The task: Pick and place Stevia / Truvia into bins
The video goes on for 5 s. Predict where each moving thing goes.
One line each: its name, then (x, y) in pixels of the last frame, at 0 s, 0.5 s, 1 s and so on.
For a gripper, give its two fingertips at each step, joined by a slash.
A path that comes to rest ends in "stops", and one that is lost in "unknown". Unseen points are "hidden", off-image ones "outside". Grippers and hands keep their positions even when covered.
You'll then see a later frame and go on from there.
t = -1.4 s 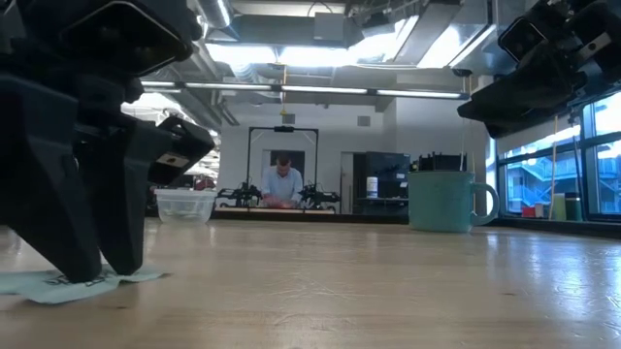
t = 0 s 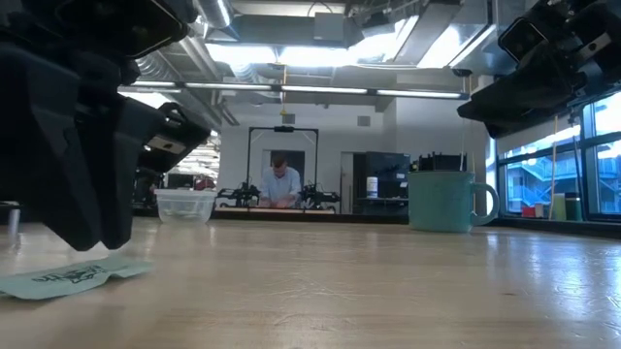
pale green sweetener packet: (71, 277) (74, 279) (79, 273) (121, 234) (163, 195) (195, 171) (188, 201) (185, 212) stops
robot's left gripper: (114, 242)/(93, 243) (110, 277)/(79, 282) (95, 280)/(93, 280) (189, 112)/(189, 112) (199, 132)/(199, 132) (196, 172)/(196, 172) (190, 191)/(191, 192) (197, 148)/(201, 147) (195, 45)/(195, 39) (173, 41)/(169, 35) (161, 68)/(156, 62)
robot's right gripper: (471, 94)/(458, 106) (471, 94)/(458, 106) (471, 95)/(458, 106) (471, 95)/(458, 106) (472, 96)/(459, 107) (472, 95)/(458, 106) (472, 95)/(459, 106) (472, 95)/(459, 106) (485, 66)/(472, 82) (499, 69)/(486, 85) (504, 88)/(490, 103)

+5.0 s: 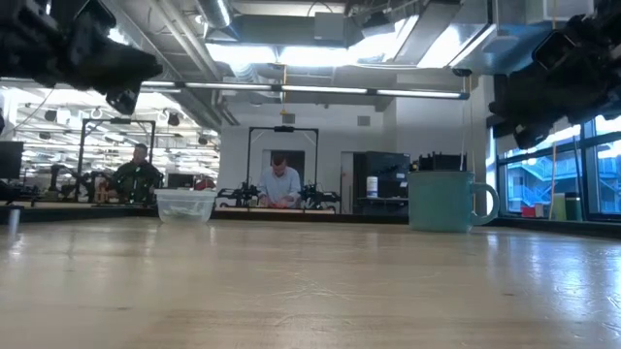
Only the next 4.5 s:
robot's left gripper: (161, 68)/(156, 62) (168, 81)/(165, 77) (162, 90)/(160, 86) (163, 98)/(162, 96) stops
robot's right gripper: (504, 88)/(490, 103) (485, 95)/(477, 106) (485, 83)/(478, 93) stops

